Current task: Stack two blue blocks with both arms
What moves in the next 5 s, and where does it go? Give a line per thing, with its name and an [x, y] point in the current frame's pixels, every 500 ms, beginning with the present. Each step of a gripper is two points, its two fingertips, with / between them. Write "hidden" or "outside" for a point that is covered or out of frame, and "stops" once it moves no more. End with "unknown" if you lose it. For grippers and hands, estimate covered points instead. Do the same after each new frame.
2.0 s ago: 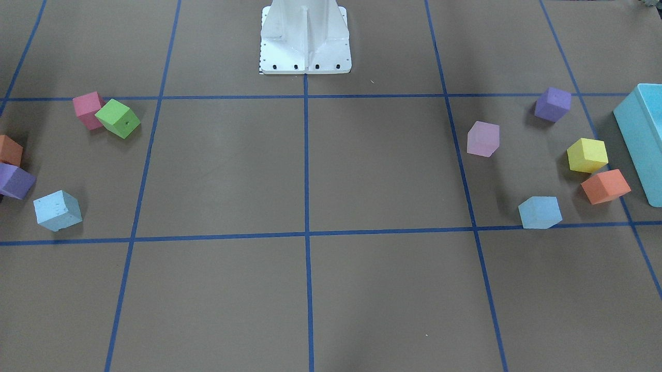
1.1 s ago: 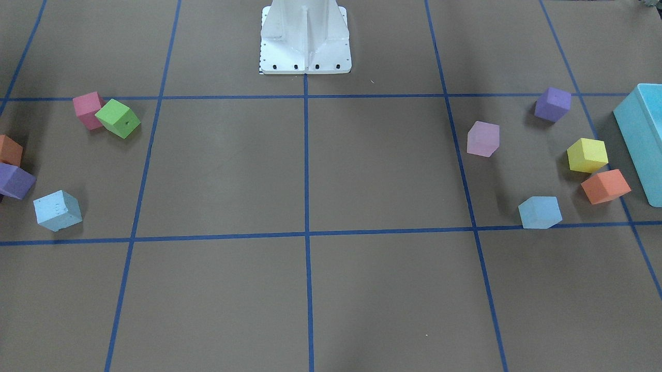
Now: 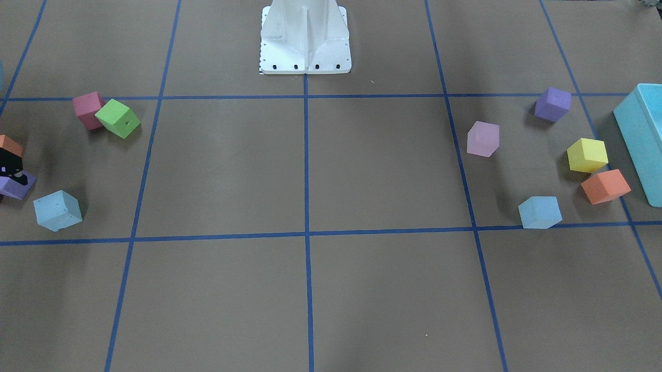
light blue block: [58, 211] [58, 211] [58, 211] [61, 211] [67, 212] [116, 214] [168, 209] [221, 191] [274, 174] [308, 163] [307, 163]
robot's right gripper: [24, 182]/outside [57, 199]/[14, 212] [70, 201]/[28, 213] [80, 200]/[41, 212] [83, 204]/[56, 213] [121, 211]/[96, 220] [228, 199]/[204, 204] [309, 174]/[286, 172] [321, 164]/[299, 162] stops

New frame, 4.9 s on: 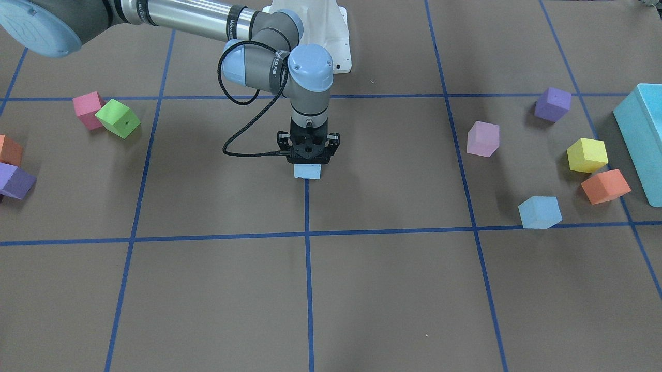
robot's left gripper: outside outside outside outside outside/[645, 145] [619, 175]/[576, 163] [590, 186]/[551, 178] [574, 197]/[537, 194] [563, 206]/[527, 204] [553, 214]/[518, 211] [545, 216]/[514, 212]
robot's right gripper: [319, 163]/[297, 163] [333, 156]/[297, 156] [305, 145]/[259, 146] [171, 166]/[119, 171] outside outside outside stops

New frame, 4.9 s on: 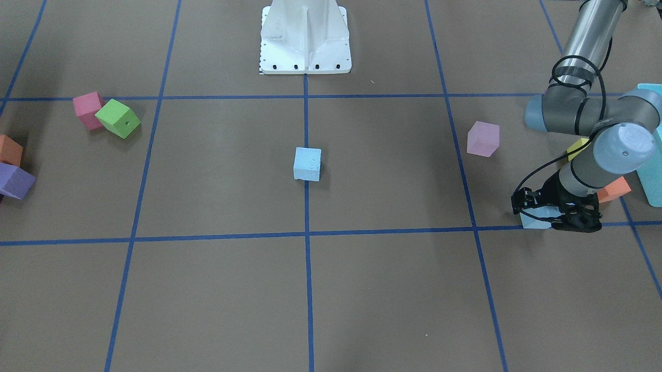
light blue block: [540, 212] [500, 201] [460, 190] [415, 179] [356, 165] [318, 156] [311, 154] [310, 153] [309, 151] stops
robot's left gripper: [548, 215]/[514, 212] [534, 215]/[512, 211] [490, 197]/[468, 195] [376, 164]/[354, 164] [336, 159]/[313, 160] [325, 158]/[302, 158] [321, 157]/[299, 155] [321, 156]/[299, 153] [320, 154]/[298, 151] stops

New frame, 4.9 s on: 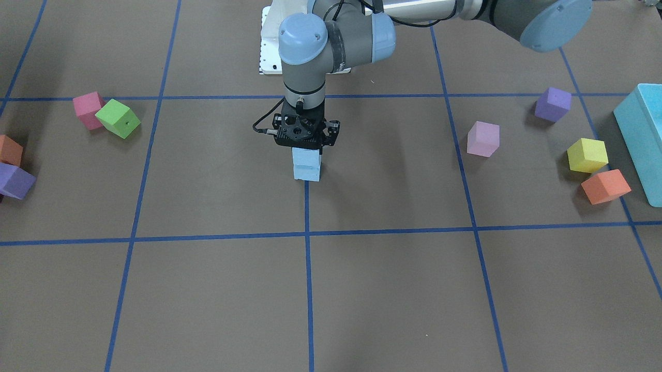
robot's left gripper: [317, 154]/[295, 150] [322, 152]/[287, 147] [329, 146]/[289, 139] [412, 139]/[370, 132] [576, 153]/[530, 141] outside/[642, 136] outside outside outside stops

